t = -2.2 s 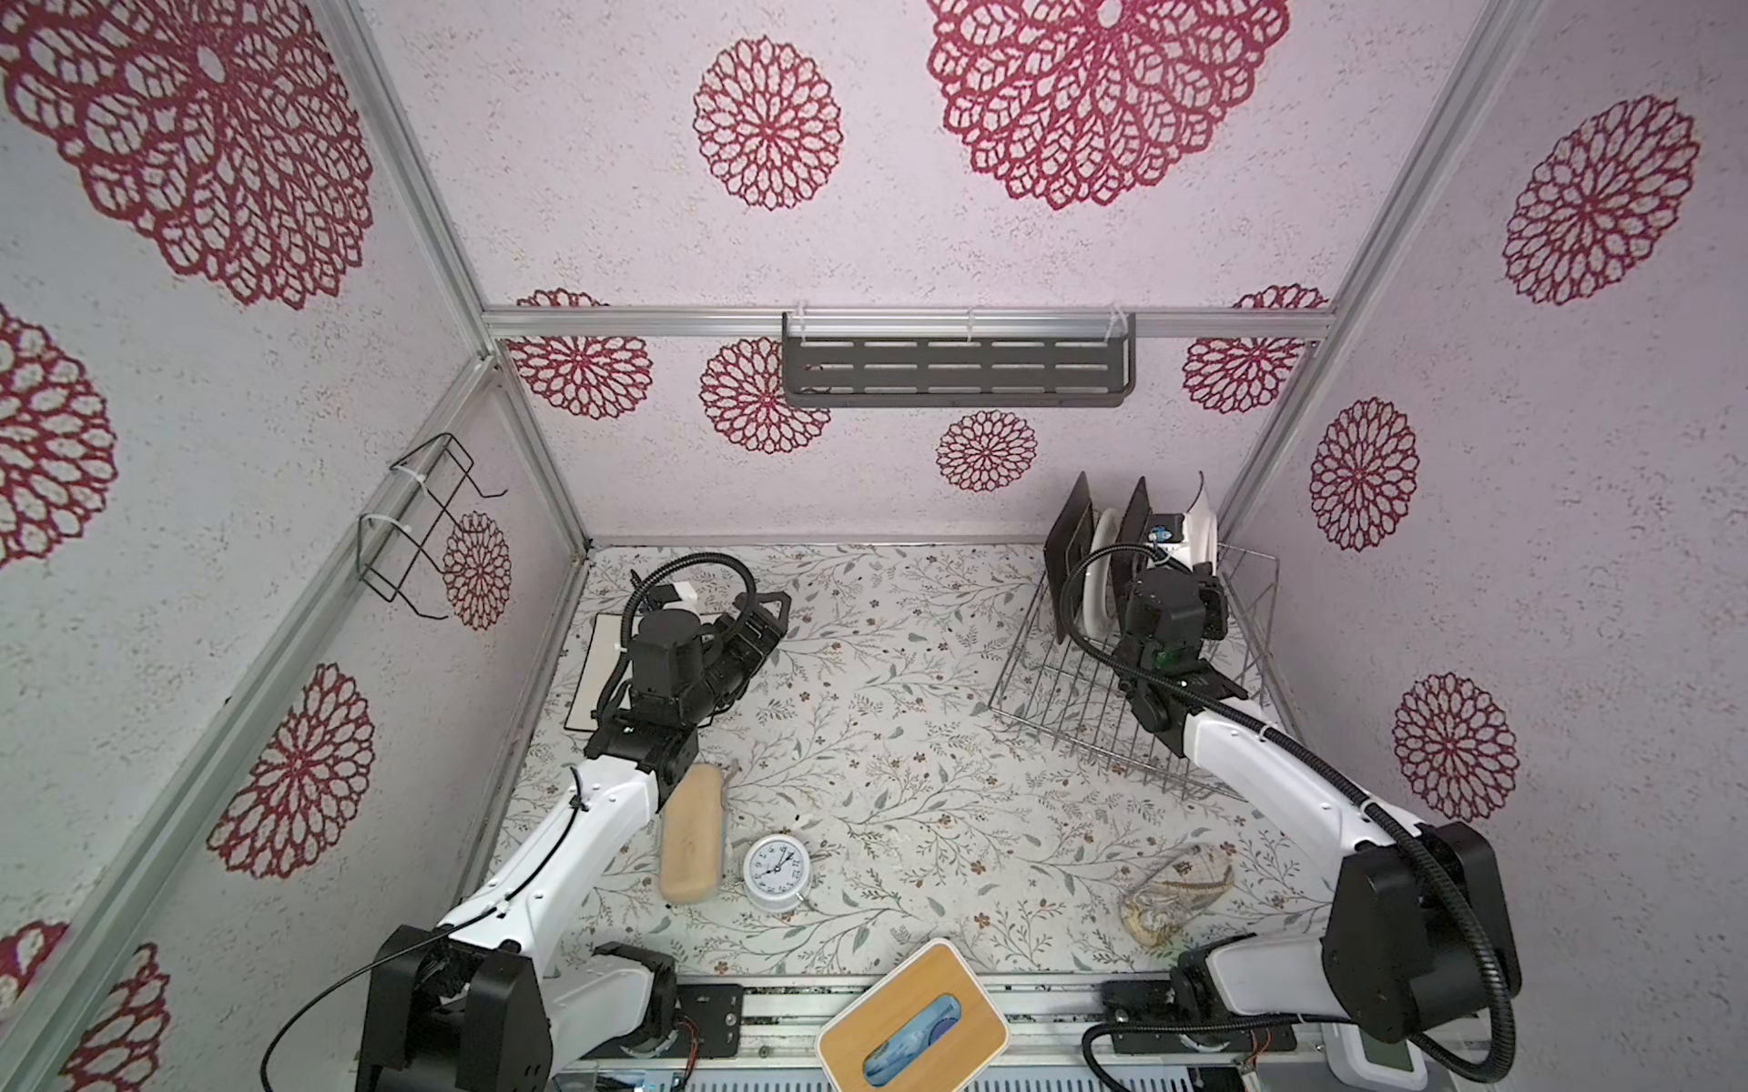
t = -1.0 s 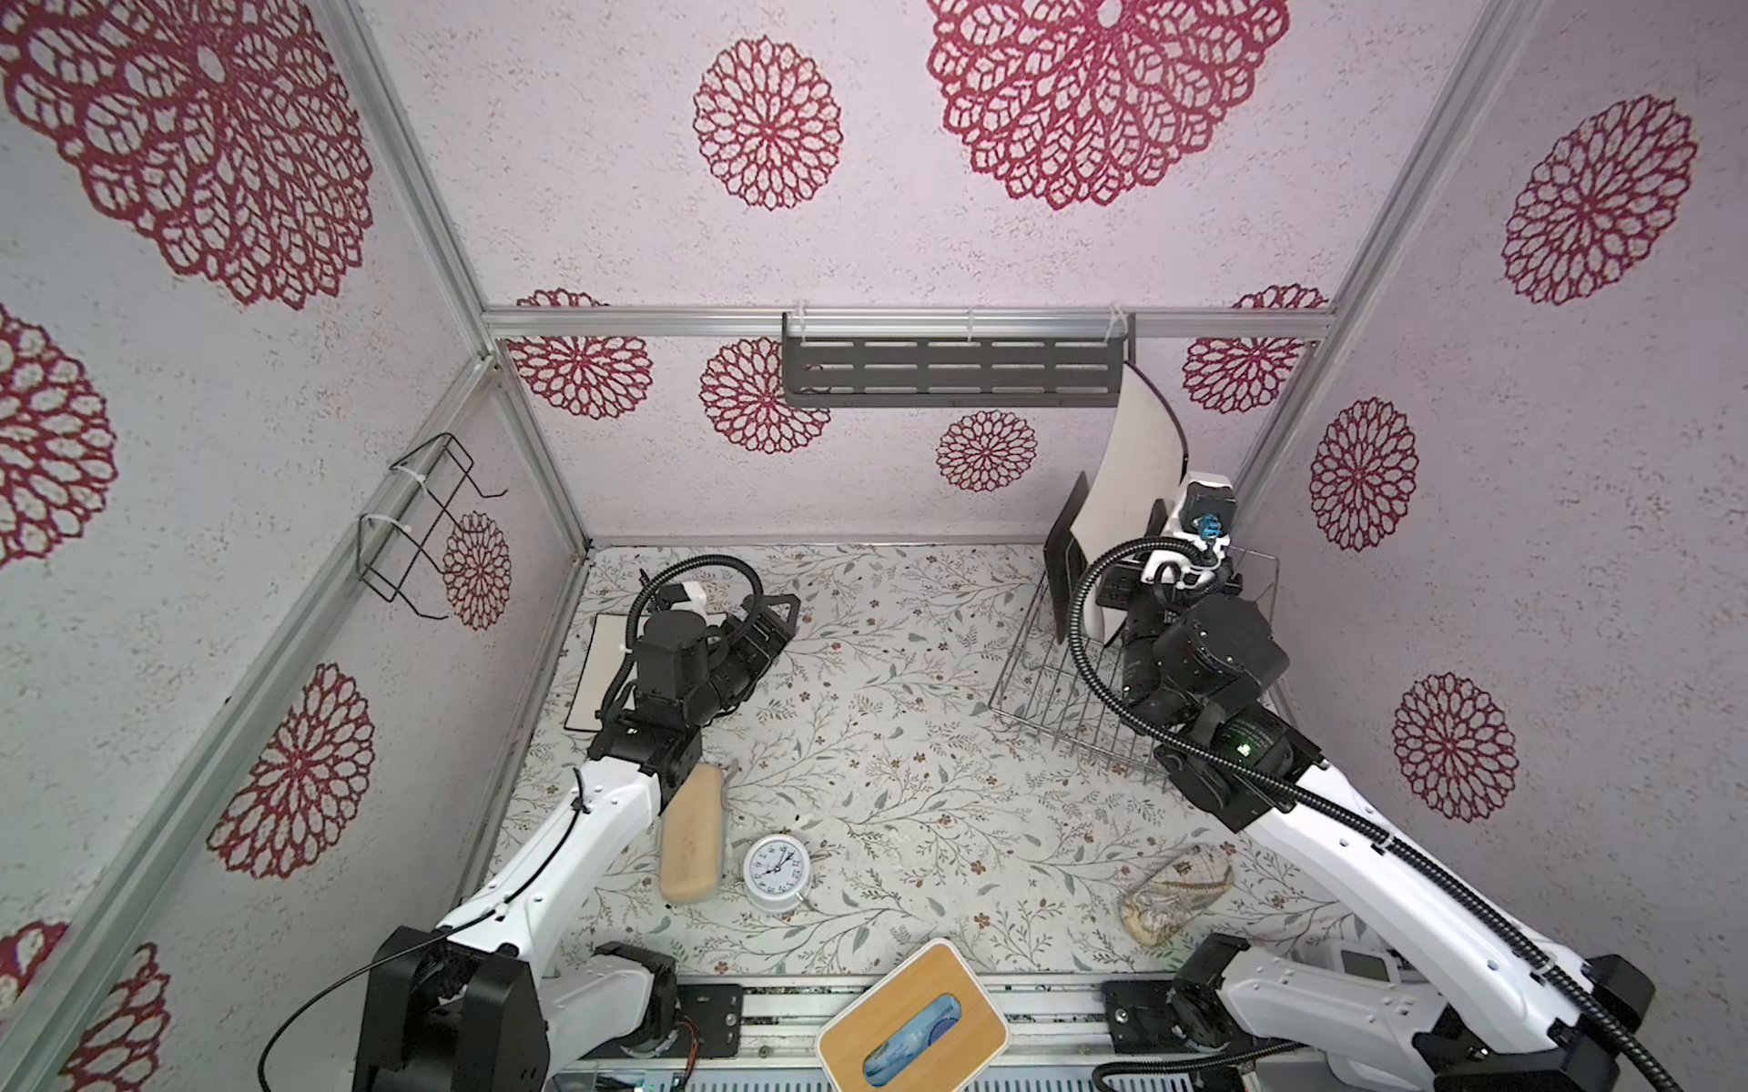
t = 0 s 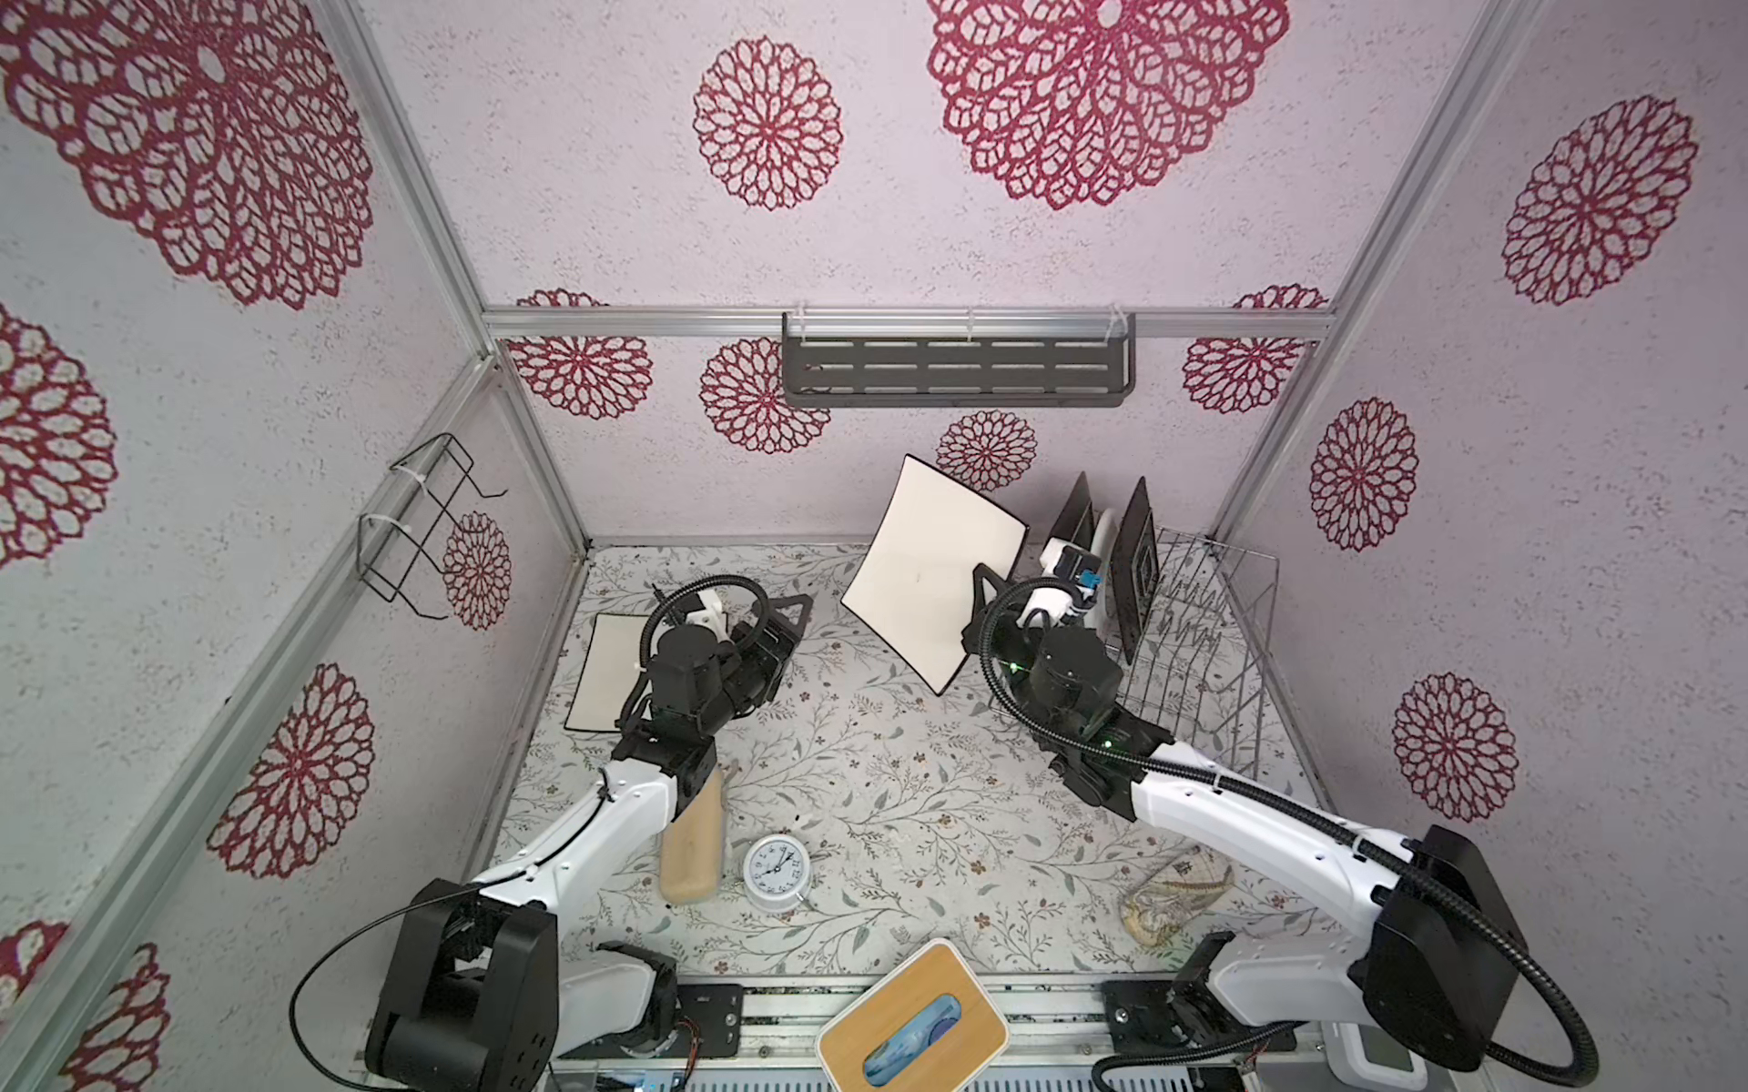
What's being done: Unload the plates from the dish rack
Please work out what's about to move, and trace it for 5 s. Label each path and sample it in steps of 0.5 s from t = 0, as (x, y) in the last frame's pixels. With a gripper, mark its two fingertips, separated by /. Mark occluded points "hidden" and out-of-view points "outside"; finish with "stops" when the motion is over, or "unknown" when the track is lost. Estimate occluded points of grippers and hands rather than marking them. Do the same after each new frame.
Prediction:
white square plate with black rim: (934, 568) (909, 569) (885, 571) (880, 573) (875, 576) (874, 574) (874, 575) (874, 580) (861, 577) (834, 572) (788, 581)
robot's left gripper: (791, 644)/(810, 600) (804, 627)/(814, 587) (814, 622)/(820, 587) (821, 616)/(825, 591) (822, 614)/(825, 594) (822, 611)/(824, 602) (822, 609)/(823, 603) (822, 610)/(822, 603) (811, 608)/(811, 601) (789, 604)/(789, 597) (742, 618)/(742, 611)
robot's right gripper: (977, 568)/(985, 570) (955, 568)/(961, 571) (935, 574)/(940, 578) (934, 571)/(936, 575) (927, 579)/(929, 584) (927, 577)/(929, 582) (926, 574)/(930, 584) (935, 566)/(942, 591) (957, 563)/(960, 590) (974, 557)/(974, 584) (973, 566)/(977, 595)

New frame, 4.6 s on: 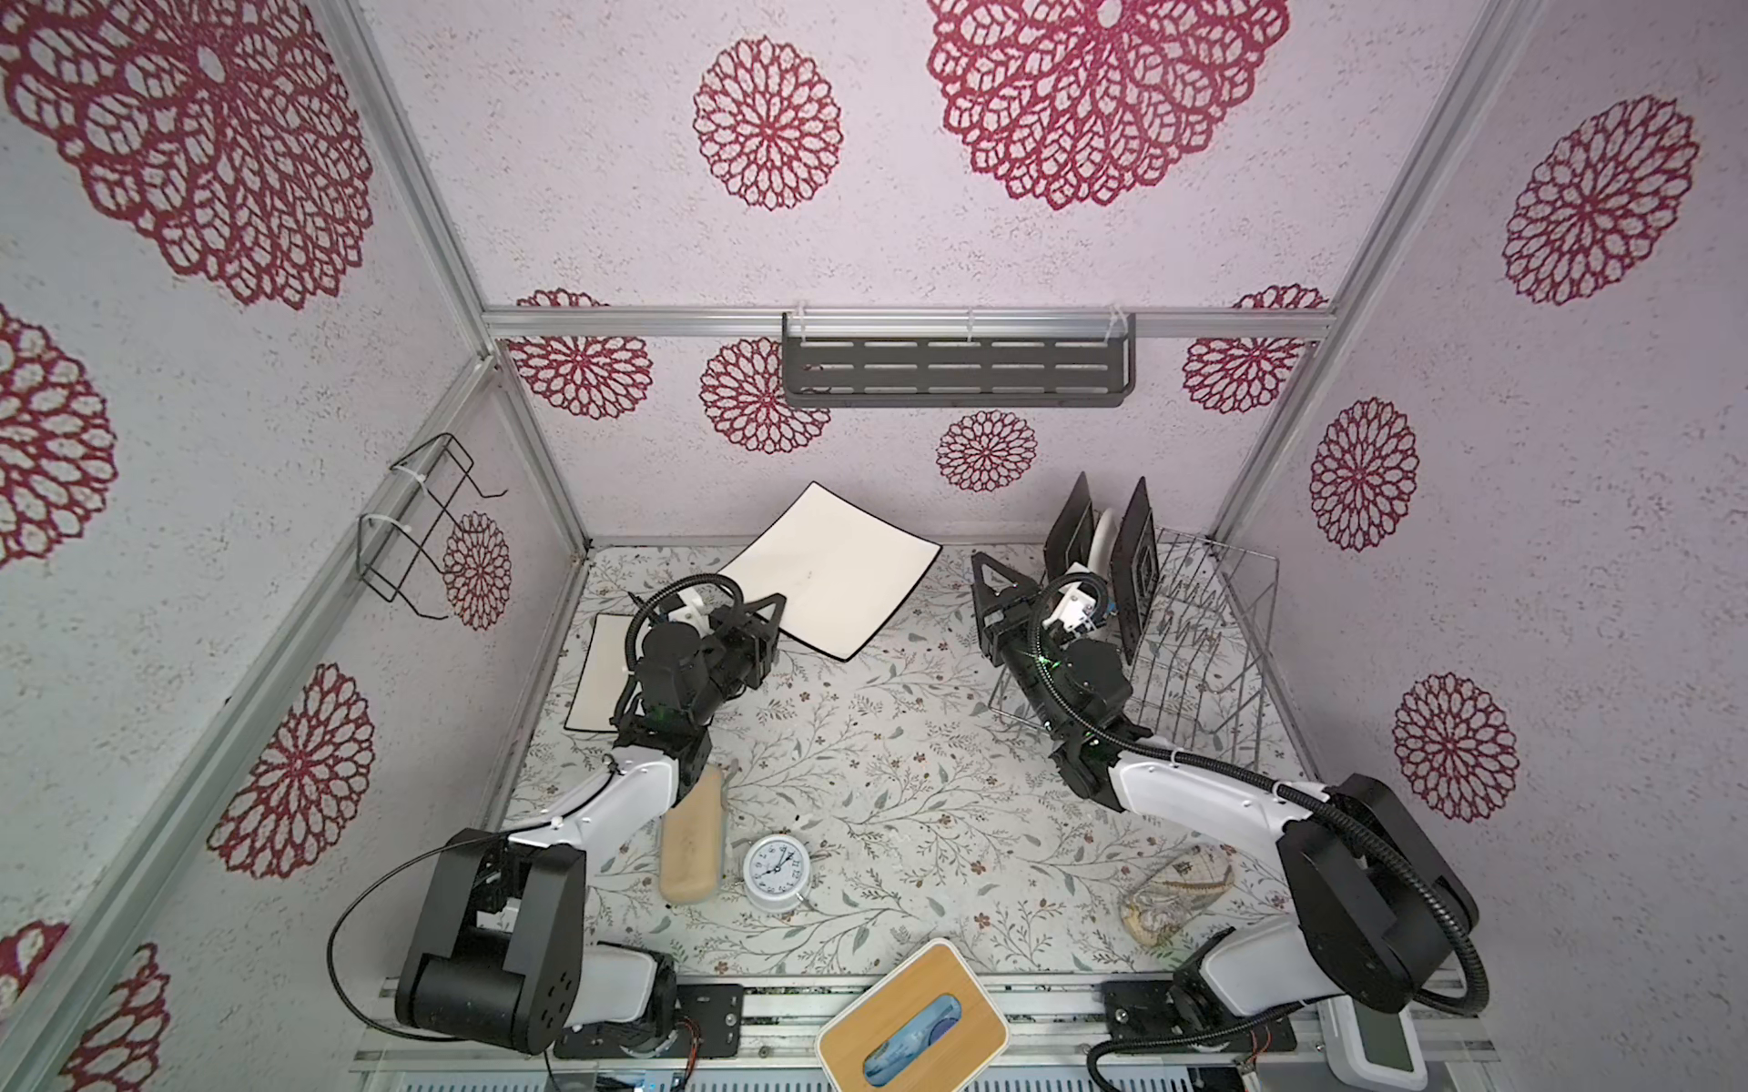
white square plate with black rim: (828, 571) (778, 584) (707, 606) (653, 633) (644, 651) stops
robot's left gripper: (780, 603)/(780, 596) (732, 622)/(732, 615) (674, 648)/(674, 640) (624, 677)/(623, 669) (613, 695)/(612, 687) (614, 701)/(613, 693) (612, 702)/(611, 694) (612, 706)/(611, 698) (611, 706)/(610, 698) (610, 704)/(609, 696) (608, 702)/(608, 681)
robot's right gripper: (976, 557)/(976, 584) (969, 572)/(974, 601) (930, 592)/(939, 621) (899, 614)/(911, 643) (893, 616)/(905, 645) (887, 620)/(900, 649) stops

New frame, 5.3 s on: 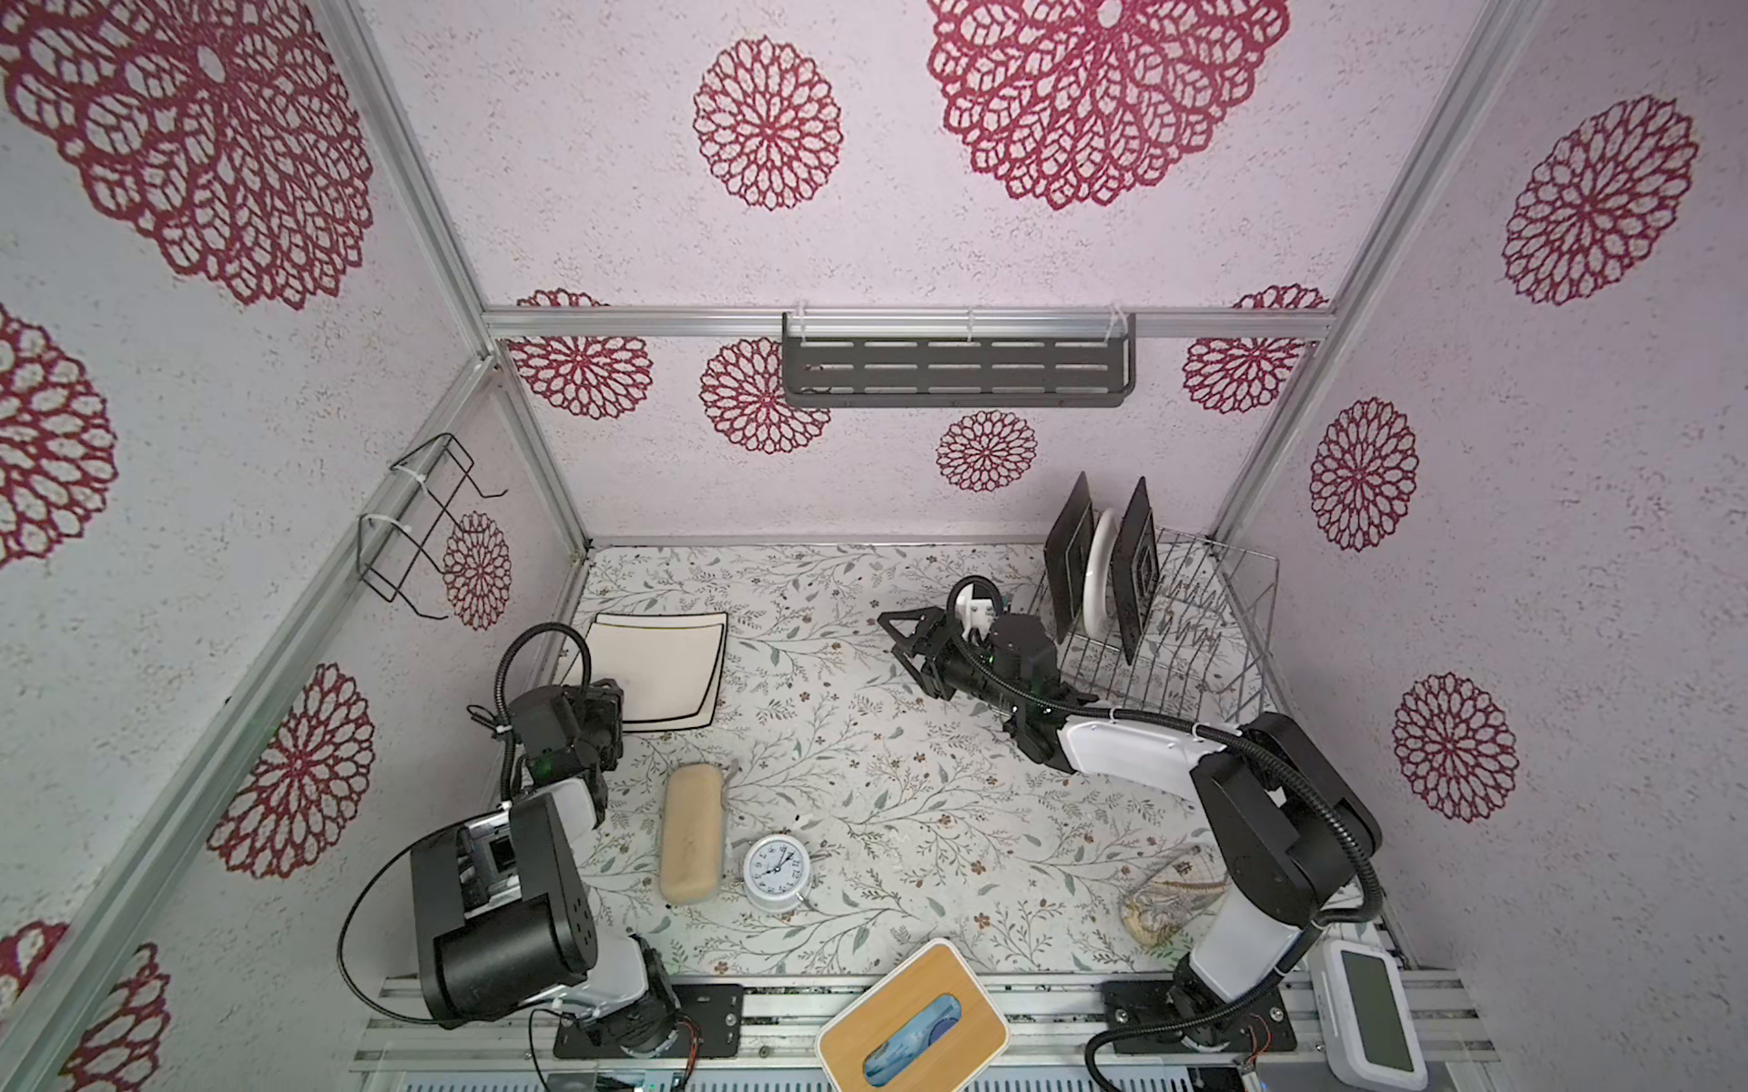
robot's left gripper: (609, 716)/(609, 681) (615, 714)/(616, 672) (619, 724)/(623, 669) (623, 734)/(629, 672) (623, 731)/(629, 670) (626, 735)/(632, 673) stops

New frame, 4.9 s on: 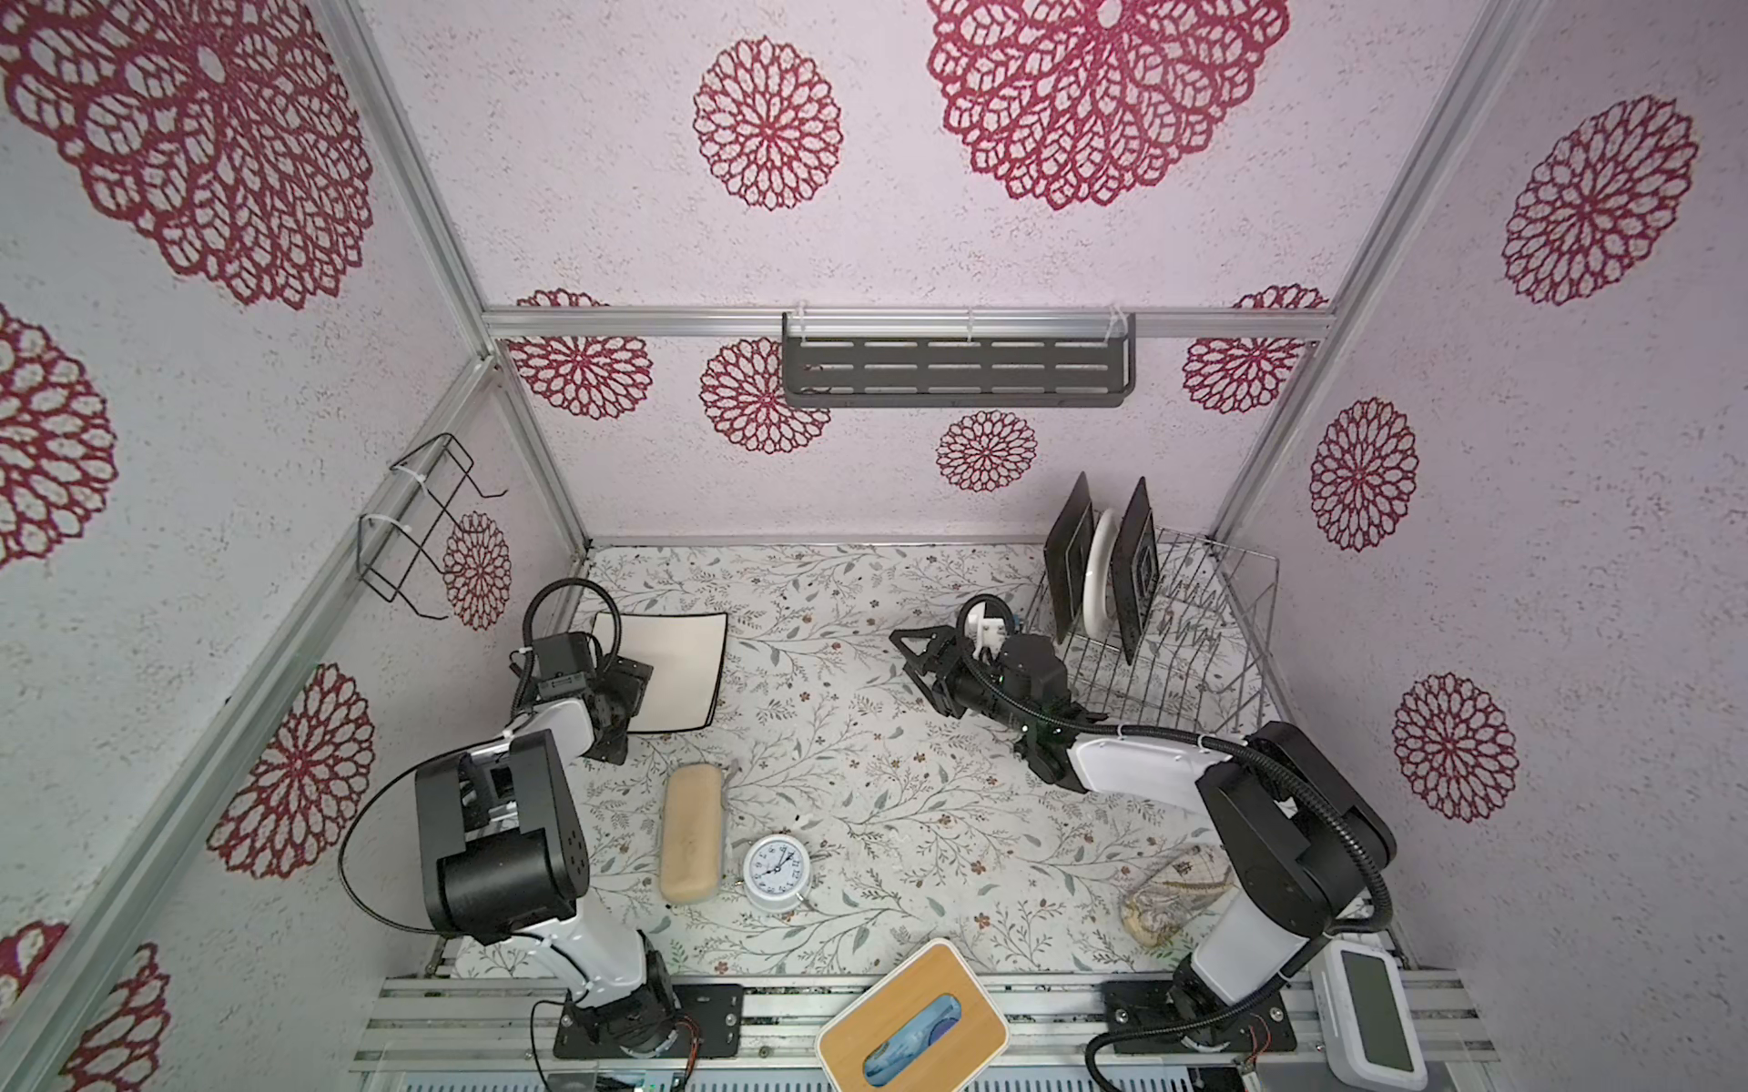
robot's left gripper: (624, 735)/(643, 674) (613, 721)/(634, 659) (613, 697)/(645, 641) (668, 690)/(705, 642) (697, 682)/(734, 637) (704, 680)/(740, 634) (711, 663)/(746, 618) (720, 659)/(755, 614) stops
robot's right gripper: (893, 636)/(906, 665) (896, 629)/(908, 658) (912, 629)/(933, 656) (976, 603)/(1028, 624) (1065, 594)/(1138, 609) (1098, 588)/(1159, 597) (1107, 587)/(1155, 592) (1118, 581)/(1159, 585) (1123, 579)/(1155, 582) (1125, 574)/(1149, 576) (1126, 570)/(1143, 572)

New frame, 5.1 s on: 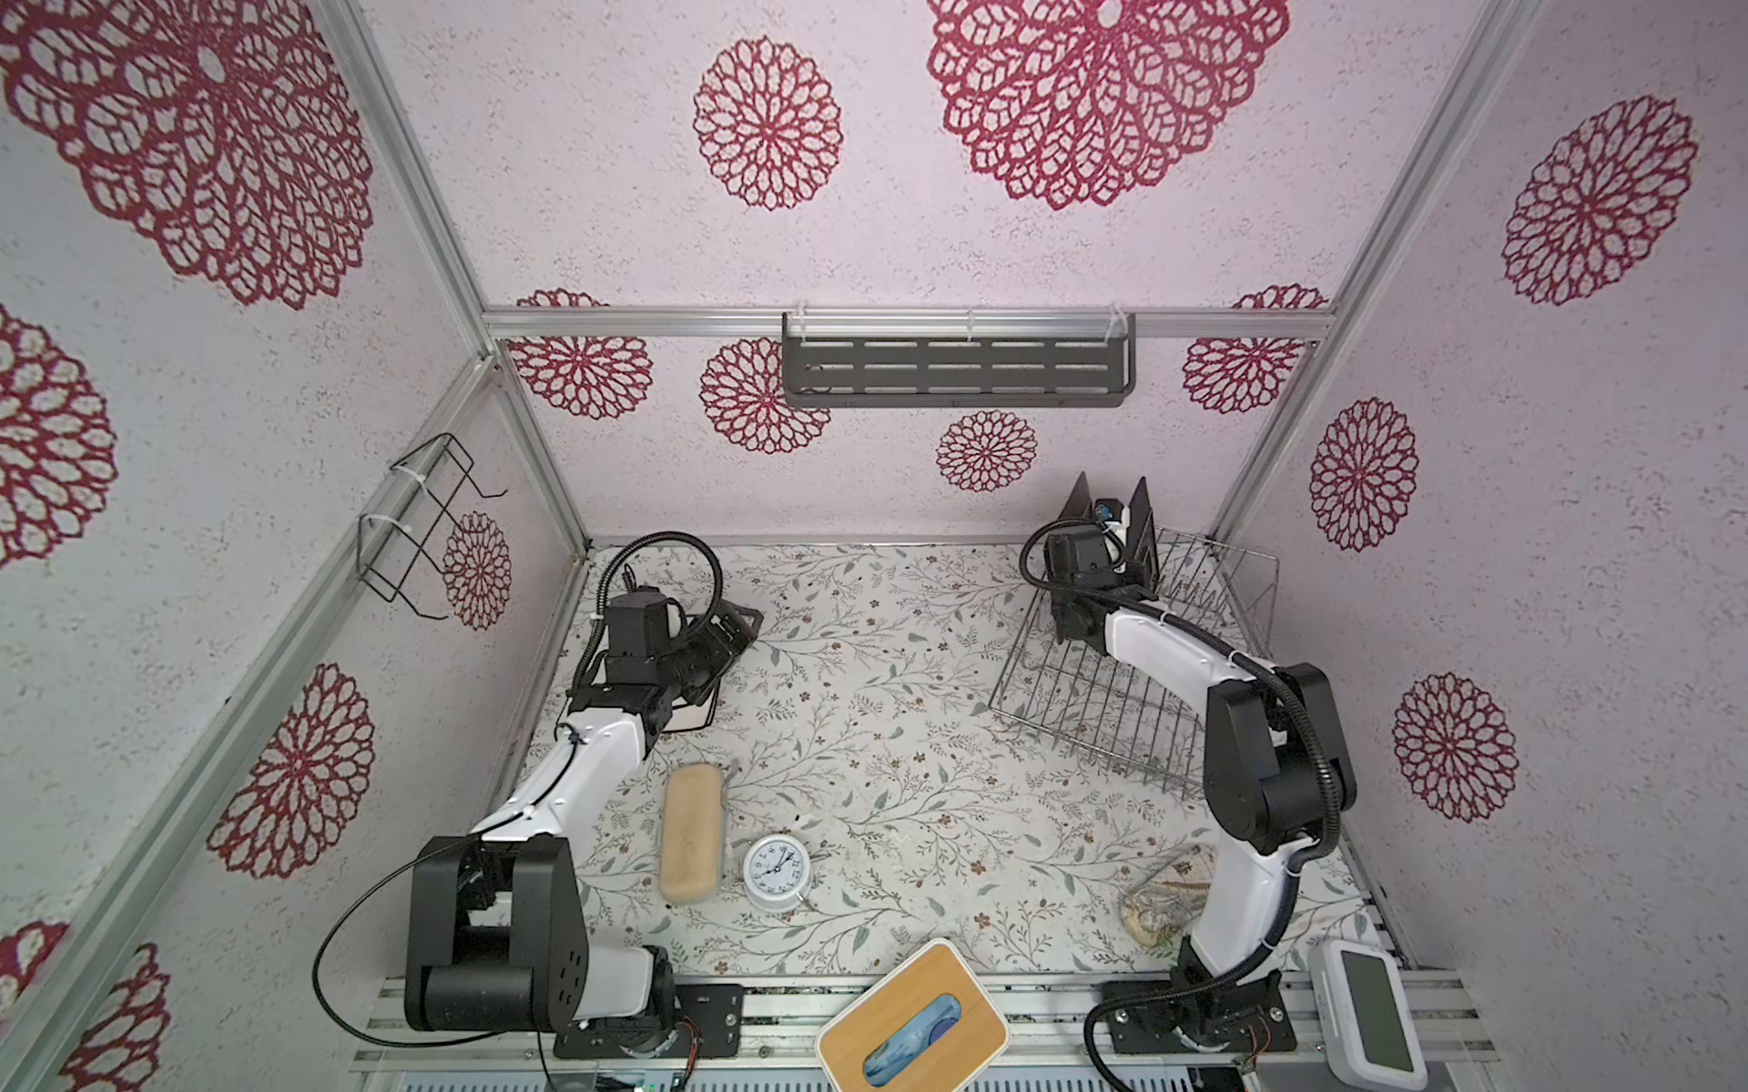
floral square plate: (1133, 565) (1136, 563) (1141, 562) (1139, 565) (1139, 565) (1144, 562) (1148, 556) (1153, 544) (1174, 535) (1182, 530) (1123, 551)
robot's left gripper: (725, 660)/(761, 616) (725, 660)/(761, 616) (729, 662)/(764, 618) (732, 658)/(767, 614) (733, 658)/(769, 615) (734, 658)/(770, 615) (737, 660)/(773, 616) (737, 657)/(774, 614) (749, 655)/(785, 611) (767, 644)/(800, 600) (770, 638)/(804, 594)
robot's right gripper: (1126, 571)/(1141, 571) (1132, 570)/(1143, 571) (1135, 571)/(1144, 573) (1138, 575)/(1146, 577) (1139, 576)/(1148, 577) (1138, 568)/(1147, 569) (1148, 550)/(1157, 552) (1151, 534)/(1161, 536) (1176, 539)/(1186, 542) (1210, 536)/(1221, 540) (1161, 546)/(1170, 550)

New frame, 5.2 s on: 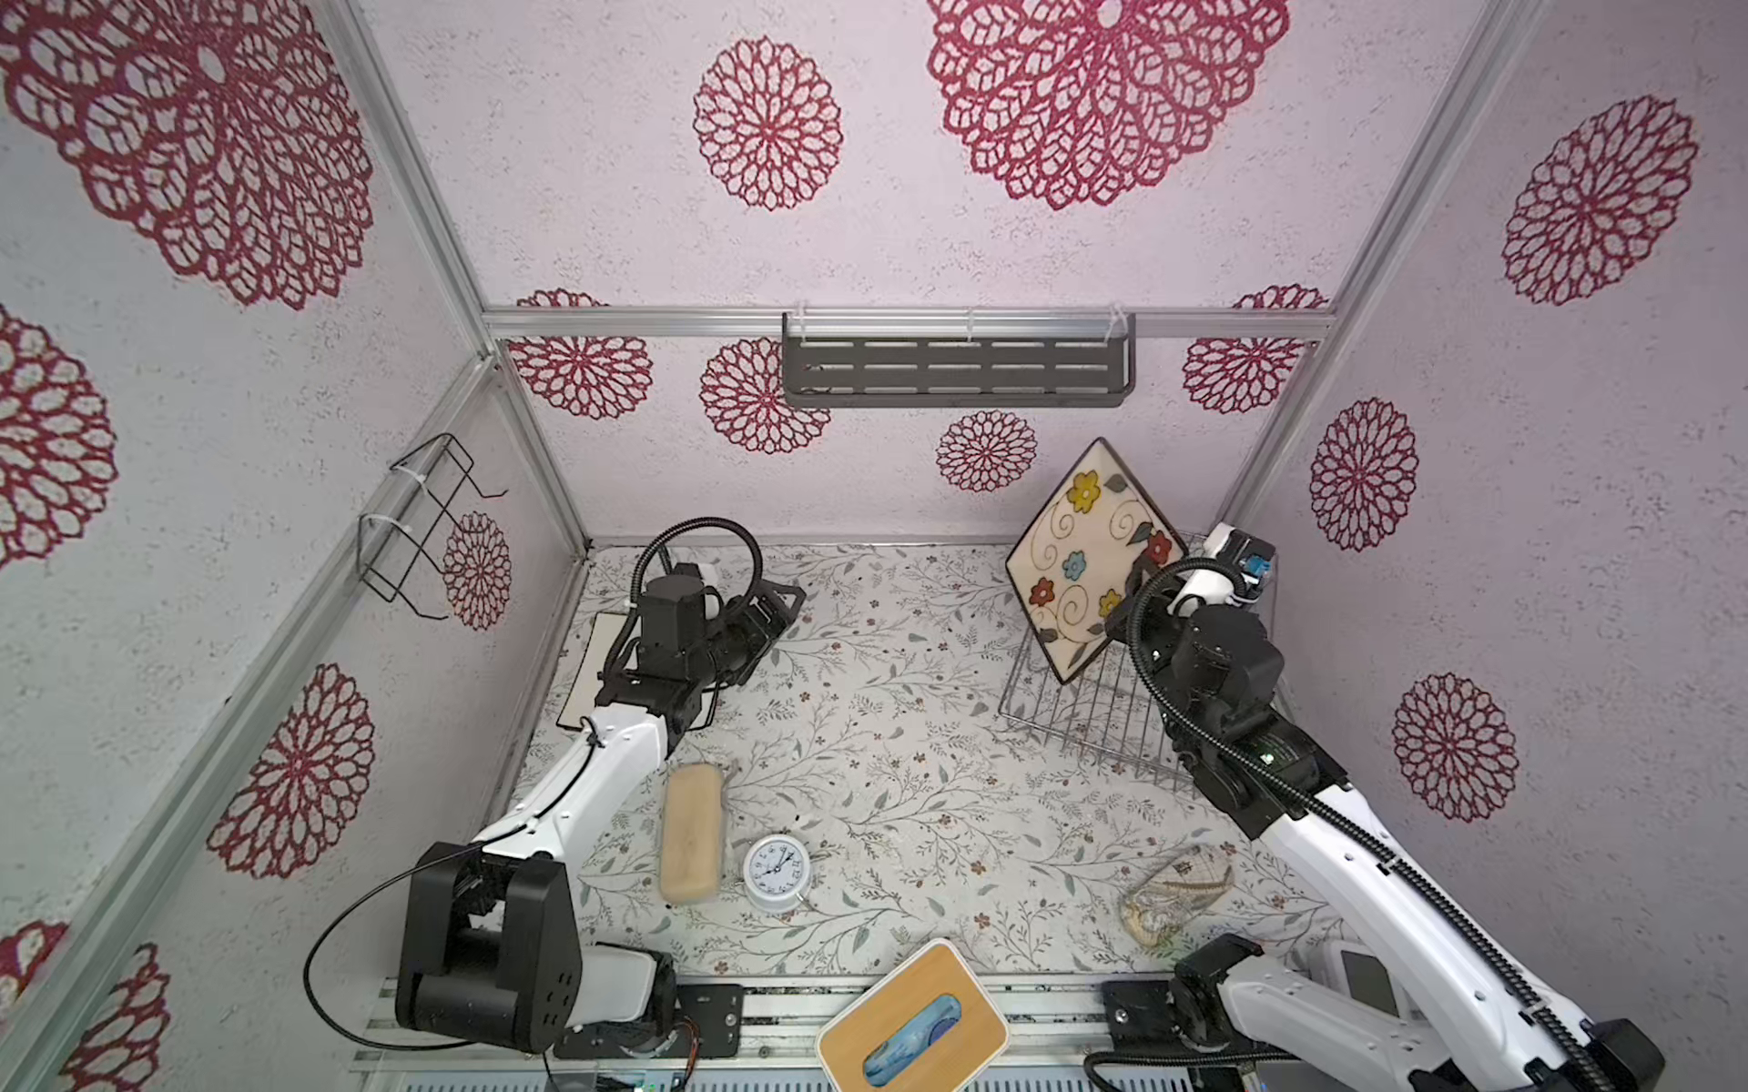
floral square plate: (1098, 560) (1049, 579) (1000, 584) (977, 591) (952, 597) (949, 591) (944, 586) (940, 584) (932, 586) (914, 591) (899, 595)
robot's left gripper: (770, 636)/(803, 593) (772, 633)/(804, 590) (782, 623)/(811, 579) (826, 629)/(852, 586) (857, 631)/(883, 591) (877, 621)/(890, 595) (883, 610)/(890, 596) (888, 605)/(891, 597) (888, 601)/(891, 596) (885, 604)/(887, 598) (836, 610)/(837, 604)
robot's right gripper: (1138, 559)/(1147, 563) (1095, 581)/(1101, 585) (1055, 588)/(1059, 593) (1033, 597)/(1037, 601) (1012, 603)/(1015, 608) (1009, 596)/(1011, 601) (1004, 597)/(1005, 603) (999, 596)/(999, 601) (998, 594)/(999, 603) (1002, 588)/(1004, 617) (1018, 578)/(1017, 614)

